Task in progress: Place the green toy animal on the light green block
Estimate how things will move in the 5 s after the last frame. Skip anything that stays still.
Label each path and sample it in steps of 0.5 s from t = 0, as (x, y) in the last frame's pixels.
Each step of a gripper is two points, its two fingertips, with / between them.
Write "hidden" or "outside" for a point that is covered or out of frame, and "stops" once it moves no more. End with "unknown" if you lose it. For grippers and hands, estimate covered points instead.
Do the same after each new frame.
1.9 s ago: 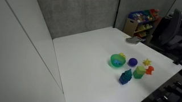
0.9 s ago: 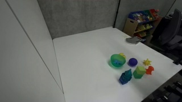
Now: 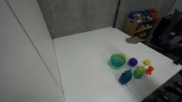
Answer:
teal green toy animal: (128, 73) (128, 73) (128, 73) (128, 73) (128, 73) (128, 73) (128, 73) (128, 73) (128, 72) (131, 69) (138, 66)
gripper: (175, 36)/(170, 39) (171, 42)/(163, 46) (169, 44)/(162, 47) (159, 50)/(151, 54) (152, 59)/(143, 62) (143, 67)/(134, 70) (137, 70)/(128, 73) (133, 73)/(126, 75) (131, 73)/(126, 75) (133, 69)/(129, 70) (141, 61)/(138, 61)

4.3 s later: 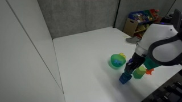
teal green toy animal: (129, 70) (136, 67) (143, 65) (148, 63) (147, 65) (143, 66) stops
gripper: (131, 71)/(128, 72) (138, 62)/(135, 63) (147, 59)/(143, 60) (151, 64)/(148, 65) (149, 65)/(146, 67) (146, 65)/(143, 67) (145, 65)/(143, 67) (148, 64)/(142, 68) (147, 62)/(140, 66) (150, 54)/(143, 57) (161, 43)/(153, 45)

